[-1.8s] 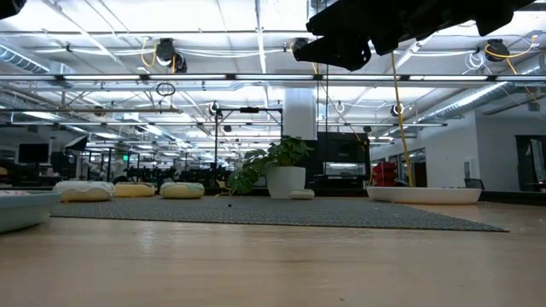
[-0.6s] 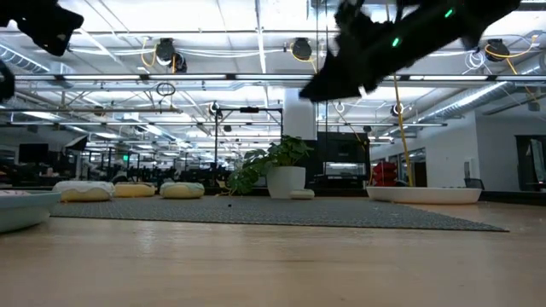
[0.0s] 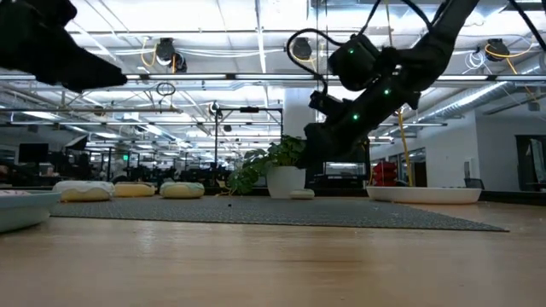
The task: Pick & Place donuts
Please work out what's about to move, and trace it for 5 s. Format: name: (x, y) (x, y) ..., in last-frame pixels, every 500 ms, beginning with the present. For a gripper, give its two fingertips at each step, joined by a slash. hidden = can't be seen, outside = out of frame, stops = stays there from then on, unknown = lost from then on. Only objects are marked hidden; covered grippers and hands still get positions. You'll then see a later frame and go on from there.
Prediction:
small green iced donut: (302, 194) (302, 194) (300, 194) (298, 194) (271, 174) (238, 125) (232, 111) stops
robot's left gripper: (129, 79)/(124, 72) (142, 71)/(138, 62) (148, 90)/(145, 83) (150, 96)/(148, 90) (150, 96)/(147, 89) (152, 95)/(141, 85) (200, 117)/(195, 111) (236, 112)/(233, 110) (234, 117)/(232, 116) (236, 112)/(232, 109) (236, 112)/(232, 109)
robot's right gripper: (297, 156)/(313, 151) (301, 177)/(317, 171) (300, 189)/(317, 184) (295, 186)/(306, 184) (284, 180)/(289, 180) (240, 130)/(243, 130) (239, 118)/(241, 117) stops

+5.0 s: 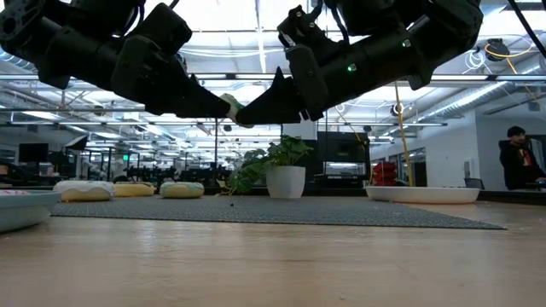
small green iced donut: (235, 110) (235, 110) (236, 111) (234, 109) (213, 100) (195, 92) hidden hidden hidden hidden hidden
robot's left gripper: (236, 112)/(232, 109) (236, 112)/(232, 109) (235, 112)/(230, 107) (233, 109)/(232, 109) (232, 109)/(232, 109) (106, 88)/(104, 87) outside outside outside outside (57, 5)/outside
robot's right gripper: (240, 120)/(243, 121) (240, 120)/(243, 120) (241, 122)/(244, 122) (241, 122)/(243, 122) (239, 123)/(247, 125) (245, 131)/(252, 137) (245, 130)/(252, 136) (244, 128)/(251, 134) (242, 124)/(249, 130) (227, 105)/(242, 120) (207, 95)/(223, 107)

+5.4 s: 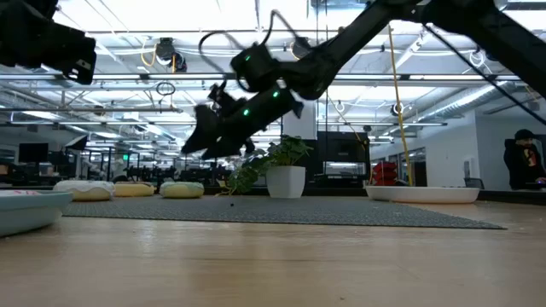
mint iced donut: (182, 190) (182, 190) (182, 190) (182, 190) (178, 189) (156, 157) (210, 135) (290, 120) (369, 128) (406, 155) (410, 170)
robot's left gripper: (95, 45)/(85, 39) (108, 48)/(100, 43) stops
robot's right gripper: (186, 145)/(205, 149) (190, 173)/(211, 167) (184, 183)/(204, 178) (189, 180)/(204, 177) (194, 179)/(197, 178) (171, 140)/(171, 140) (206, 108)/(206, 108) (291, 89)/(291, 89) (375, 94)/(375, 94) (414, 124)/(414, 124) (413, 135)/(413, 135)

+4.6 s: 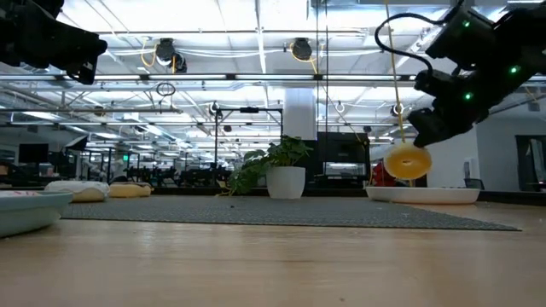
mint iced donut: (408, 161) (410, 172) (408, 180) (406, 189) stops
robot's left gripper: (108, 47)/(101, 42) (108, 47)/(101, 42) (108, 47)/(101, 42) (108, 47)/(101, 42) (108, 47)/(101, 42) (109, 45)/(102, 40) (110, 34)/(103, 29) (131, 83)/(130, 79) (113, 152)/(121, 152) (100, 170)/(127, 169) (112, 187)/(135, 185)
robot's right gripper: (412, 128)/(412, 128) (412, 138)/(412, 138) (408, 152)/(408, 152) (396, 154)/(404, 150) (353, 115)/(366, 120) (364, 56)/(356, 71) (398, 65)/(387, 78) (398, 77)/(388, 90) stops

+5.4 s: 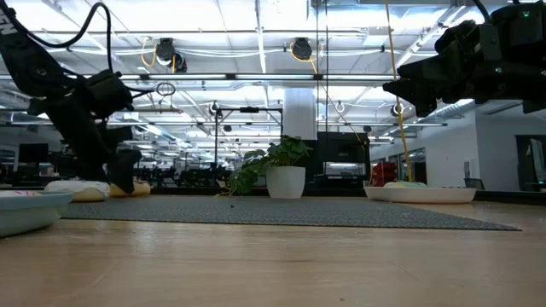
chocolate iced donut: (130, 189) (131, 189) (157, 175) (204, 121) (256, 80) (272, 77) (270, 84) stops
robot's left gripper: (111, 191)/(132, 194) (115, 190)/(131, 191) (145, 181)/(150, 183) (194, 128)/(195, 127) (243, 88)/(244, 87) (262, 80)/(261, 81) (256, 92)/(255, 93) stops
robot's right gripper: (398, 78)/(388, 90) (398, 78)/(388, 90) (398, 78)/(388, 90) (399, 86)/(389, 99) (393, 74)/(383, 86) (355, 87)/(346, 91) (312, 91)/(307, 90) (294, 75)/(294, 80) (286, 92)/(288, 94) (286, 92)/(288, 94) (285, 85)/(284, 86)

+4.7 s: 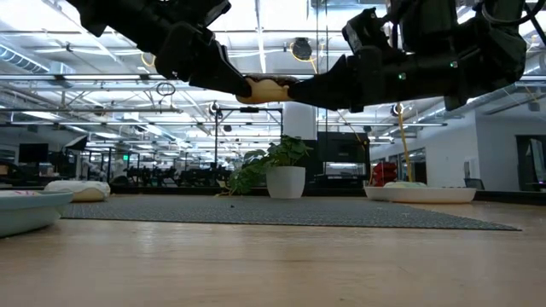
mint iced donut: (405, 190) (405, 190) (405, 190) (405, 190) (405, 190) (405, 190) (405, 190) (405, 190) (402, 190) (398, 190) (393, 190)
chocolate iced donut: (268, 90) (268, 86) (270, 86) (303, 86) (361, 108) (409, 151) (442, 172) (445, 175) (442, 176) (440, 177) (435, 182)
white plate: (420, 195) (420, 195) (420, 195) (420, 195) (420, 195) (420, 195) (420, 195) (420, 195) (416, 195) (413, 194) (407, 194)
robot's left gripper: (256, 92)/(255, 93) (256, 92)/(255, 92) (255, 89)/(259, 87) (245, 56)/(247, 45) (203, 56)/(195, 40) (206, 71)/(198, 60) stops
robot's right gripper: (286, 91)/(287, 93) (284, 85)/(284, 86) (284, 86)/(284, 87) (299, 90)/(299, 90) (372, 93)/(373, 93) (414, 130)/(416, 130) (454, 151)/(456, 151) (455, 149)/(457, 149) (446, 153)/(460, 149) (443, 155)/(458, 151) (441, 156)/(455, 152)

